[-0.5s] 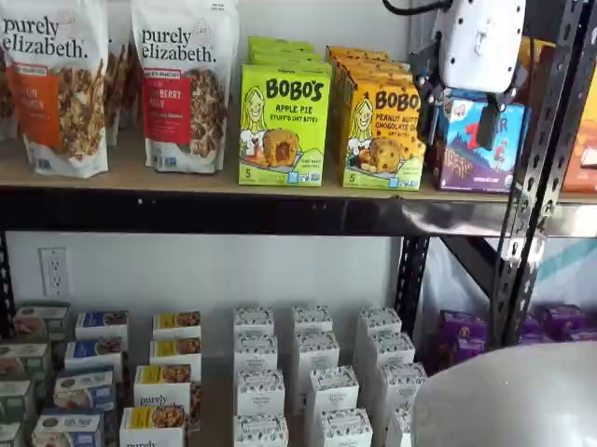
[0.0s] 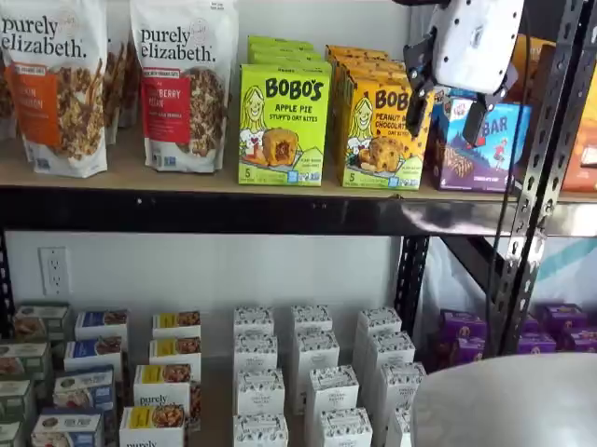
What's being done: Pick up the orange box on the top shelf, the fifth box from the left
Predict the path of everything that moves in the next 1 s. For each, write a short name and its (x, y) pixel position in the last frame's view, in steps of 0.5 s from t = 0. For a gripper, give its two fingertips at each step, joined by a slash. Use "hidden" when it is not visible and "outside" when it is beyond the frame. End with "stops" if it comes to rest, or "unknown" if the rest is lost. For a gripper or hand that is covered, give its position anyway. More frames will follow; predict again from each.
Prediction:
robot gripper: (411, 129)/(468, 143) (406, 132)/(463, 140) (391, 134)/(445, 141)

